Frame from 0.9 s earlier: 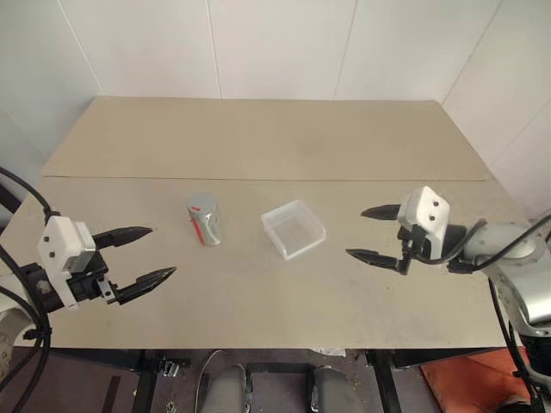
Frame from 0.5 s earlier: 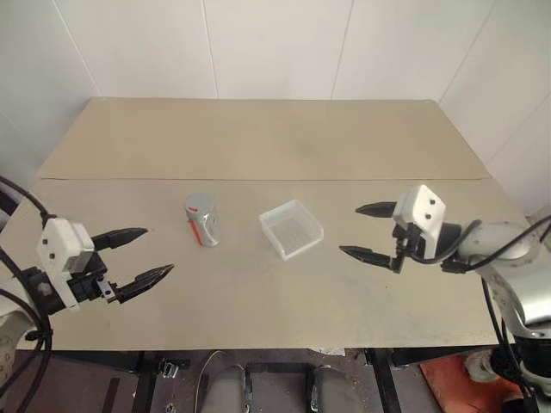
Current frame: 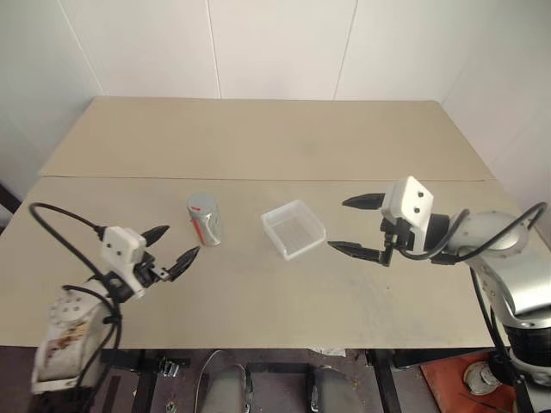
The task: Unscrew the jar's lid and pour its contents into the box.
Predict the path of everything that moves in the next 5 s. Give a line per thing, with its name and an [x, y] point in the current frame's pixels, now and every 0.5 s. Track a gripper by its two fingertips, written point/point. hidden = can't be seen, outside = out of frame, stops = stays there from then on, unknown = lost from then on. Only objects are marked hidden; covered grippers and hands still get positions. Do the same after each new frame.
silver jar with red stripe: [205, 223] [205, 223] [209, 221] [213, 218] [226, 207] [237, 204] [237, 210] [236, 212] [235, 211] [228, 212] [234, 213]
grey lid with red mark: [201, 205] [201, 205] [206, 201] [210, 197] [220, 181] [232, 174] [232, 180] [230, 182] [229, 182] [223, 183] [229, 184]
left gripper: [170, 226]/[200, 246] [184, 213]/[216, 229] [201, 206]/[225, 221] [217, 199]/[234, 212] [239, 188]/[250, 206] [253, 184]/[261, 204] [256, 189]/[261, 213] [259, 190]/[260, 214] [258, 190]/[258, 214] [253, 192]/[252, 217] [258, 193]/[257, 218]
right gripper: [342, 203]/[327, 243] [335, 204]/[321, 245] [324, 194]/[309, 237] [313, 184]/[298, 230] [265, 166]/[251, 207] [228, 162]/[218, 190] [217, 163]/[209, 197] [223, 157]/[211, 202] [223, 157]/[209, 201] [257, 150]/[242, 187] [234, 151]/[220, 197]

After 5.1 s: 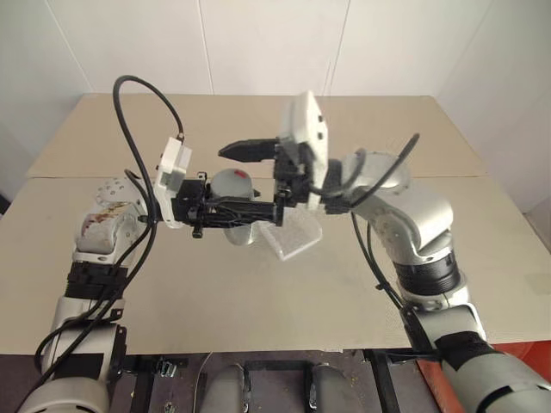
silver jar with red stripe: [237, 213] [232, 208] [232, 212] [232, 213] [231, 211] [234, 194] [243, 178] [289, 170] [291, 167] [230, 178] [218, 221]
grey lid with red mark: [232, 184] [227, 178] [226, 182] [227, 183] [247, 136] [350, 227] [357, 248] stops
left gripper: [261, 193]/[260, 218] [257, 188]/[256, 213] [256, 192]/[254, 217] [257, 193]/[256, 219] [255, 195]/[254, 219] [252, 176]/[258, 199] [261, 167]/[257, 157] [305, 172]/[312, 176] [307, 167]/[314, 169] [227, 163]/[247, 179] [212, 201]/[238, 213]
right gripper: [218, 153]/[205, 204] [228, 154]/[214, 198] [246, 162]/[233, 205] [225, 158]/[209, 198] [236, 124]/[227, 143] [351, 215]/[332, 228] [369, 213]/[342, 233] [334, 194]/[315, 222] [328, 195]/[308, 225] [325, 199]/[307, 229] [319, 196]/[302, 226]

